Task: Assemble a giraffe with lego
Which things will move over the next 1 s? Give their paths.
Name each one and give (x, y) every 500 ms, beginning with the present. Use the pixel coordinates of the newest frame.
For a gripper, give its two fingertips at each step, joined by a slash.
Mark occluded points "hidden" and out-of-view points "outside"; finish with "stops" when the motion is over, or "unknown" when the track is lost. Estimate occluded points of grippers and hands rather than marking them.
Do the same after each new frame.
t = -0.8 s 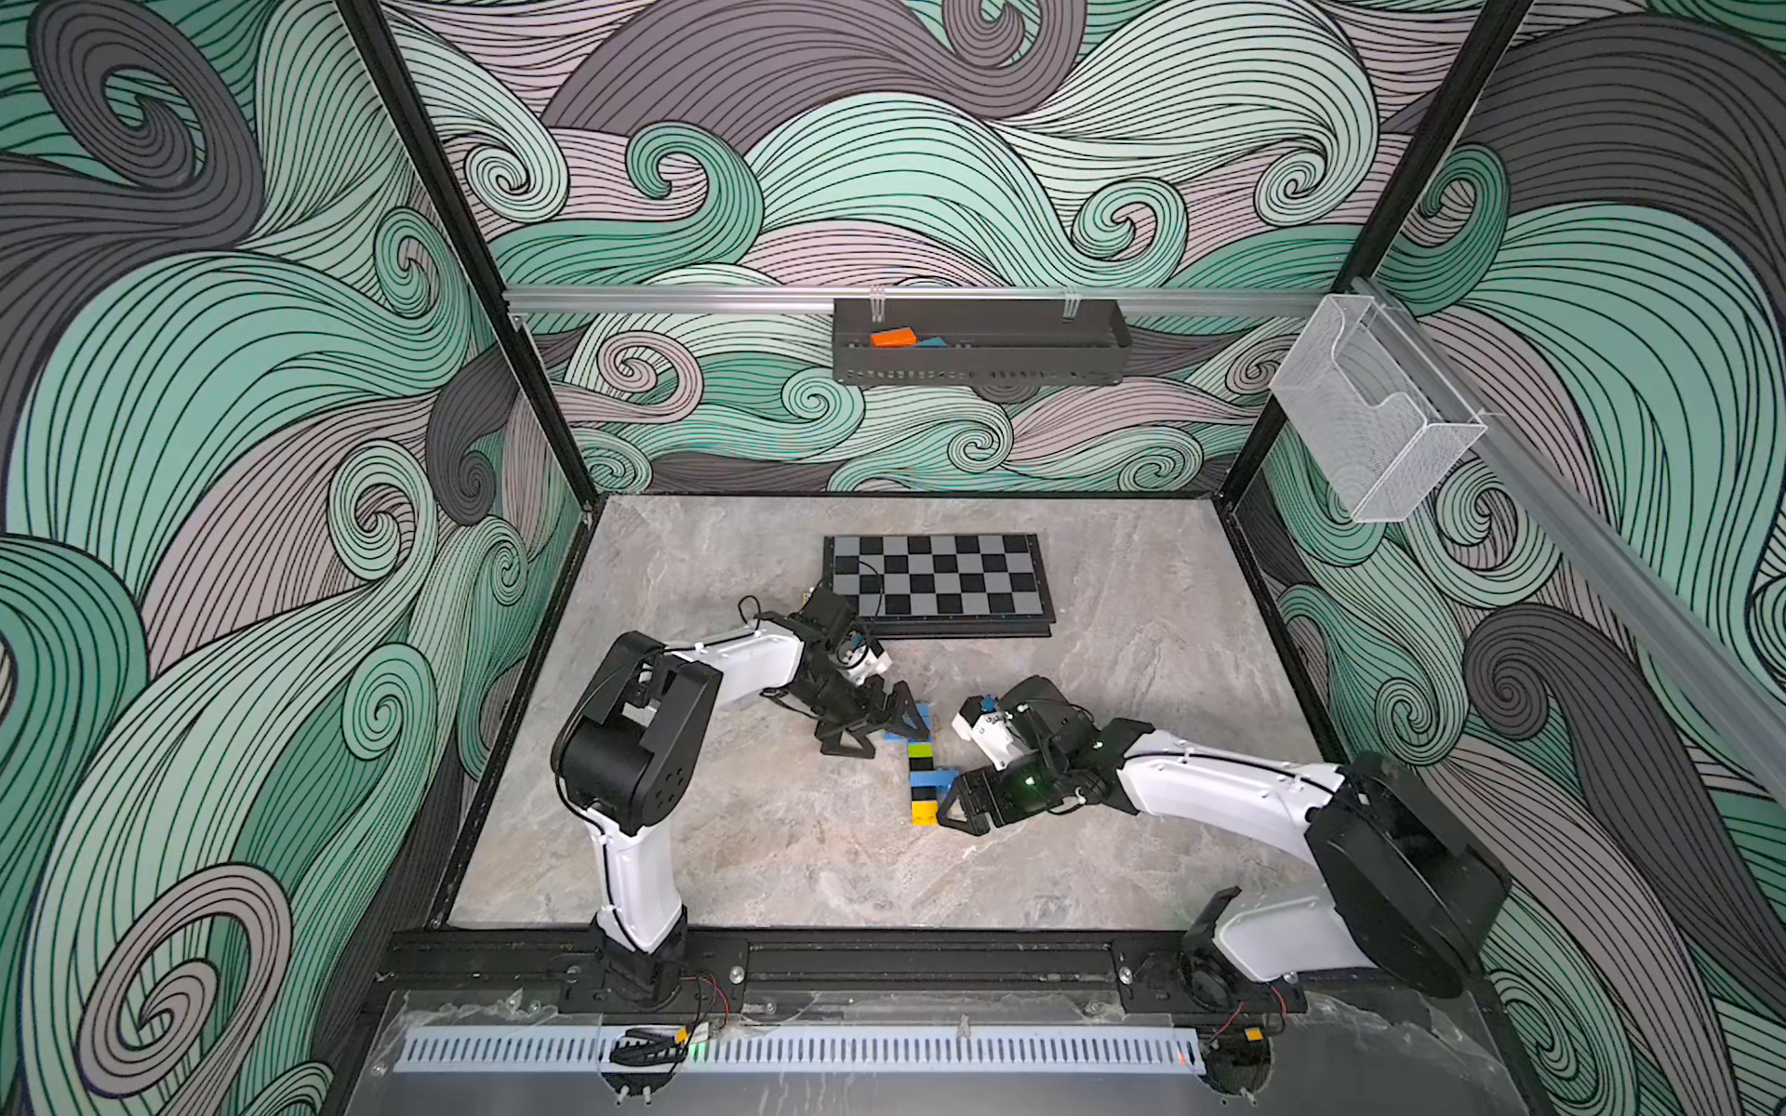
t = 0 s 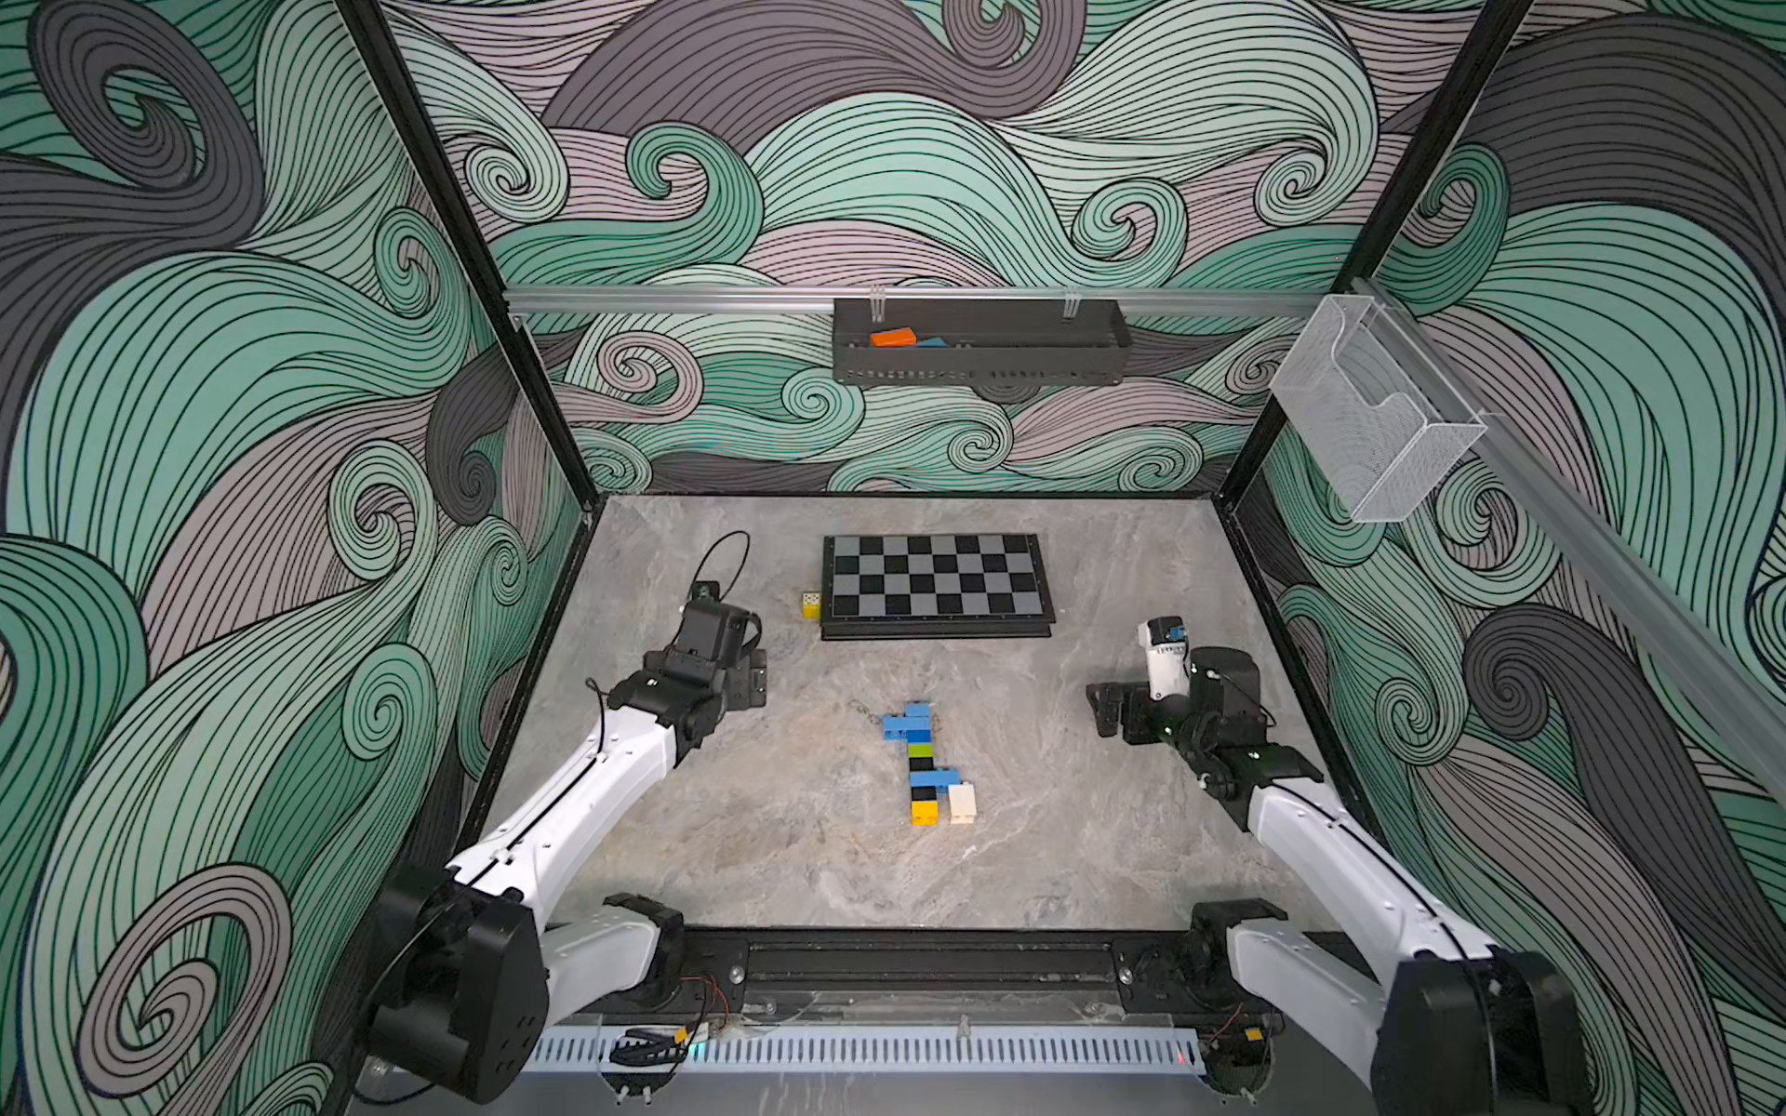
robot's left gripper: (669, 670)/(744, 667) (621, 679)/(689, 661) (653, 651)/(718, 643)
robot's right gripper: (1086, 689)/(1151, 683) (1078, 646)/(1137, 633) (1080, 640)/(1142, 630)

